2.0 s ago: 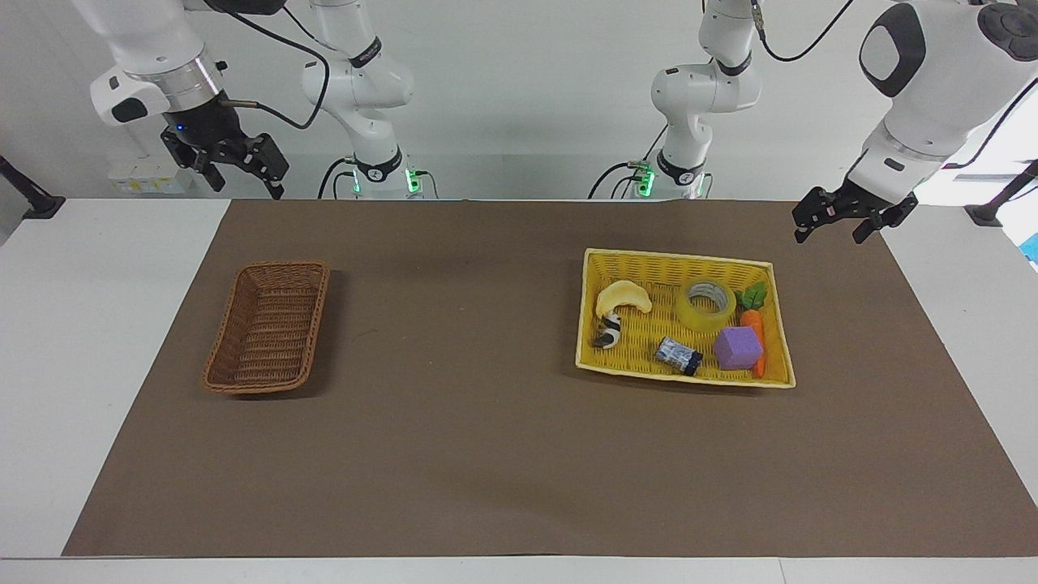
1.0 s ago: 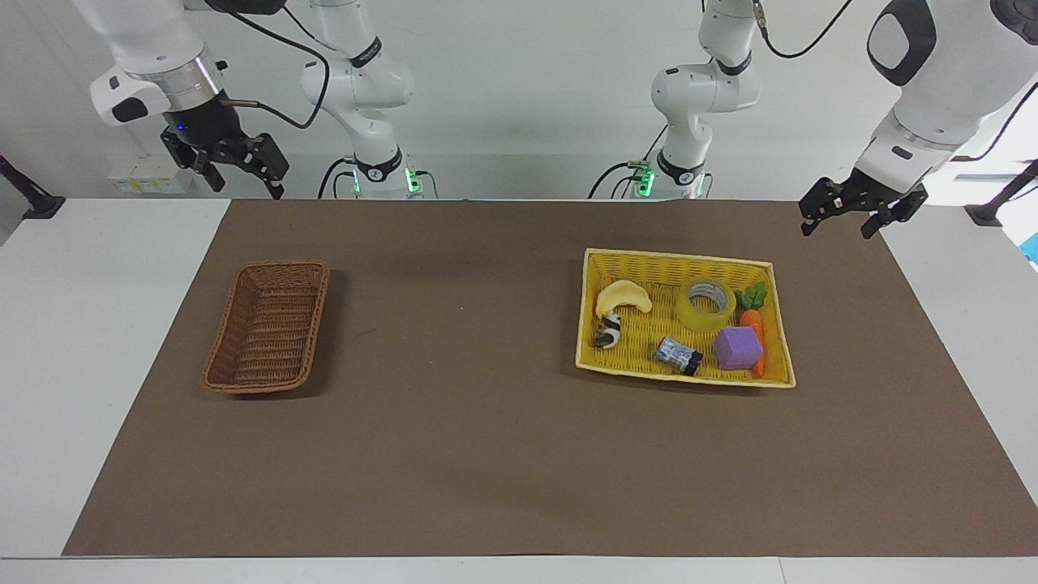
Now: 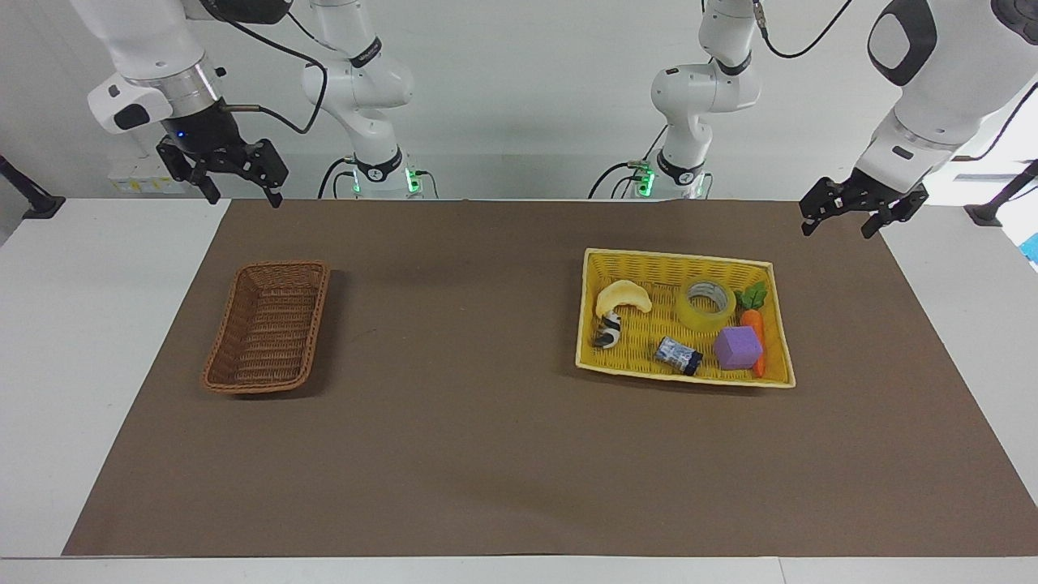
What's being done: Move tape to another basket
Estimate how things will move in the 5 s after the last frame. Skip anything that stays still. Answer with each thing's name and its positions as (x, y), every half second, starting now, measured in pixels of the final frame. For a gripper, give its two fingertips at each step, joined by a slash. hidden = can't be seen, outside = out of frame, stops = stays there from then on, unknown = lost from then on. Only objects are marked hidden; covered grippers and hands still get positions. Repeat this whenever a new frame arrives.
yellow tape roll: (706, 303) (706, 303) (706, 303) (706, 303) (706, 303) (706, 303) (706, 303) (706, 303) (698, 300) (718, 271) (745, 264)
robot's left gripper: (810, 231)/(866, 233) (810, 231)/(866, 233) (810, 231)/(866, 233) (814, 230)/(870, 232) (795, 250)/(849, 256) (740, 283)/(790, 289) (699, 293)/(743, 299) (700, 295)/(743, 305) (705, 301)/(726, 306) (733, 278)/(745, 280) (765, 266)/(777, 266)
robot's right gripper: (218, 200)/(275, 203) (218, 200)/(275, 203) (218, 200)/(276, 203) (220, 201)/(277, 204) (220, 200)/(278, 204) (222, 200)/(278, 204) (222, 199)/(278, 203) (222, 199)/(279, 203) (222, 199)/(279, 203) (223, 199)/(279, 203) (279, 204)/(333, 199)

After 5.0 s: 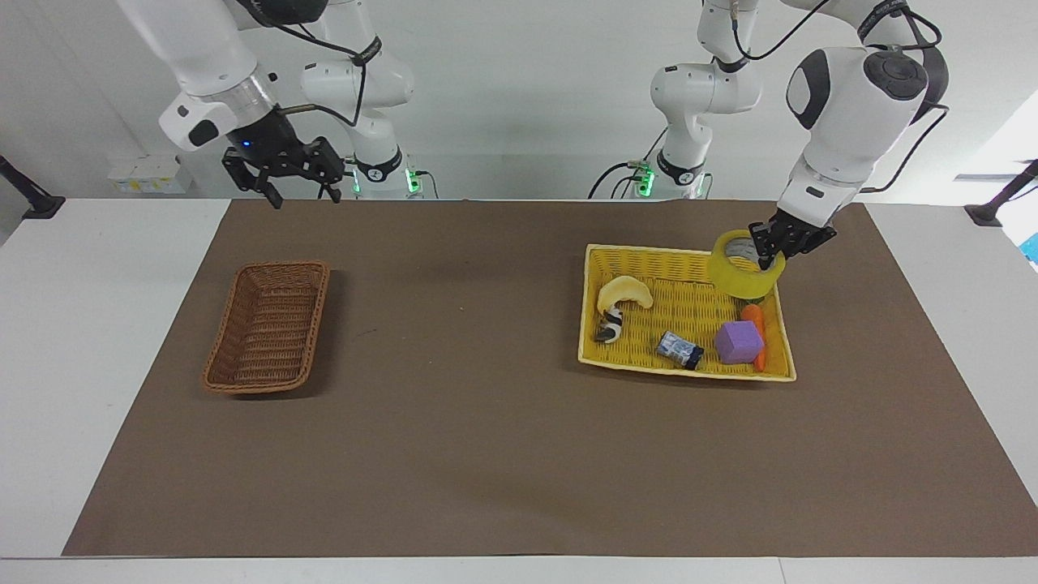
yellow tape roll: (746, 264) (656, 254) (568, 232) (514, 229) (490, 228) (475, 227) (456, 230) (369, 256) (279, 309) (289, 304) (285, 302)
robot's left gripper: (764, 266)/(776, 266) (675, 258)/(686, 256) (586, 238)/(597, 239) (527, 235)/(537, 237) (506, 233)/(516, 236) (496, 226)/(520, 233) (557, 234)/(600, 239) (657, 263)/(704, 263) (734, 270)/(784, 272) (745, 261)/(797, 265) (787, 241)/(841, 244)
robot's right gripper: (285, 204)/(339, 198) (389, 232)/(439, 216) (450, 246)/(494, 230) (463, 244)/(505, 228) (466, 240)/(497, 227) (462, 235)/(467, 234) (447, 238)/(447, 238) (362, 262)/(362, 262) (270, 317)/(270, 317) (286, 310)/(286, 310) (279, 309)/(279, 309)

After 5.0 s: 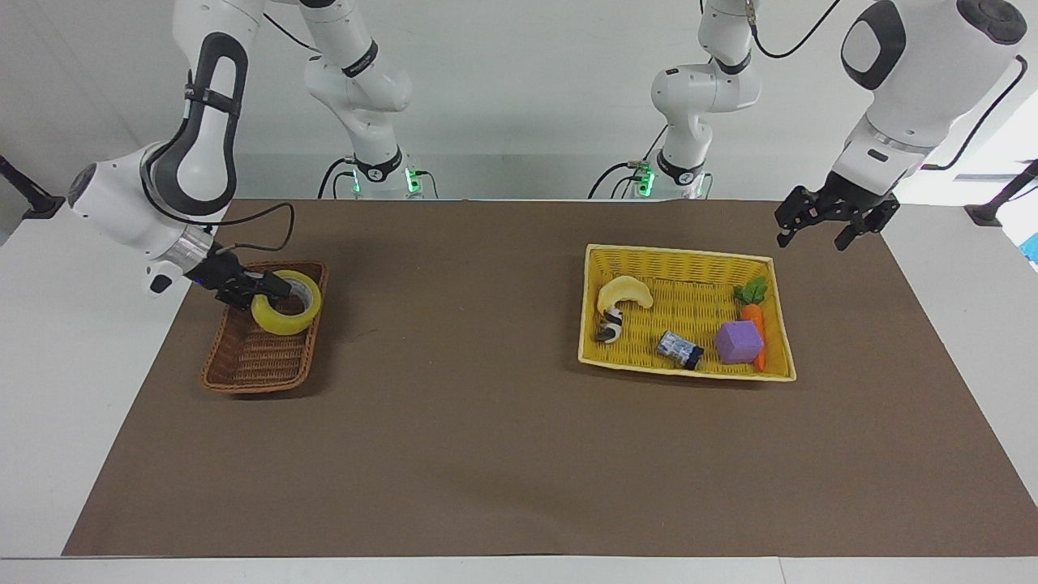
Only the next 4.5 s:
yellow tape roll: (285, 302) (276, 300) (263, 300) (268, 309) (266, 314) (259, 324) stops
robot's left gripper: (784, 244)/(838, 246) (795, 234)/(851, 235) (801, 223)/(858, 224) (806, 223)/(863, 224) stops
robot's right gripper: (280, 309)/(280, 309) (271, 308)/(271, 308) (259, 308)/(259, 308) (262, 316)/(263, 316) (244, 321)/(267, 315) (184, 323)/(231, 318) (228, 278)/(279, 286) (277, 223)/(328, 235) (251, 172)/(306, 177) (232, 184)/(288, 188)

